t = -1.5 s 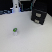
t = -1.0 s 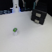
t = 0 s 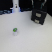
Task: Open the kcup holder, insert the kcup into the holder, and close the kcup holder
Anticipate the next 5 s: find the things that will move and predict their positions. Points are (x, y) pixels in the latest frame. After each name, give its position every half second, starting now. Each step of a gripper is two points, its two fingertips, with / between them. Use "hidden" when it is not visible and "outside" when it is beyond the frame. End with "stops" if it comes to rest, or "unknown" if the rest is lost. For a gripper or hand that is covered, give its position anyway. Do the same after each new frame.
black k-cup holder drawer with silver handle: (39, 14) (39, 14) (39, 14) (39, 14) (39, 14) (39, 14) (39, 15) (39, 16) (38, 18) (38, 19) (37, 20)
robot gripper: (33, 8)/(41, 9) (34, 11)/(42, 12) (36, 13)/(42, 15) (36, 15)/(42, 17) (35, 16)/(41, 18) (36, 16)/(41, 18) (35, 17)/(41, 19) (35, 19)/(40, 21) (34, 22)/(40, 24) (32, 25)/(39, 28) (32, 25)/(39, 29)

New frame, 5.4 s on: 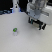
white k-cup with green lid: (15, 32) (15, 32) (15, 32) (15, 32) (15, 32) (15, 32) (15, 32) (15, 32) (15, 32) (15, 32) (16, 29)
robot gripper: (31, 24)/(40, 30) (30, 22)/(36, 29) (28, 21)/(32, 30) (26, 21)/(28, 31) (23, 23)/(24, 32) (20, 24)/(20, 33) (18, 26)/(17, 35) (16, 28)/(15, 37) (16, 29)/(15, 36) (16, 30)/(15, 35) (17, 27)/(16, 32)

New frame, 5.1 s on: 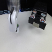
white k-cup with green lid: (16, 28) (22, 20) (27, 13) (32, 9) (36, 8) (38, 8) (38, 10) (38, 11) (38, 13) (38, 14) (38, 14)
robot gripper: (17, 26)/(16, 32) (22, 18)/(22, 22) (26, 11)/(28, 15) (31, 6)/(34, 10) (34, 6)/(38, 9) (36, 7)/(40, 9) (37, 8)/(40, 10) (36, 9)/(40, 12) (36, 11)/(40, 13) (36, 12)/(40, 14) (36, 13)/(40, 15)

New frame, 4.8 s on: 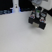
white k-cup with green lid: (38, 14) (38, 15) (38, 17) (38, 17) (38, 17) (38, 17) (38, 17) (38, 17) hidden hidden hidden
robot gripper: (36, 12)/(40, 14) (36, 13)/(40, 16) (35, 14)/(41, 16) (35, 12)/(42, 15) (34, 11)/(42, 13) (32, 12)/(40, 15) (29, 16)/(38, 19) (30, 21)/(39, 25) (30, 25)/(39, 29) (30, 27)/(39, 29) (32, 26)/(41, 27)

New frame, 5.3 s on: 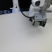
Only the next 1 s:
black k-cup holder drawer with silver handle: (38, 18) (39, 17) (39, 15)
robot gripper: (34, 25)/(42, 26) (35, 23)/(42, 23) (36, 19)/(42, 19)

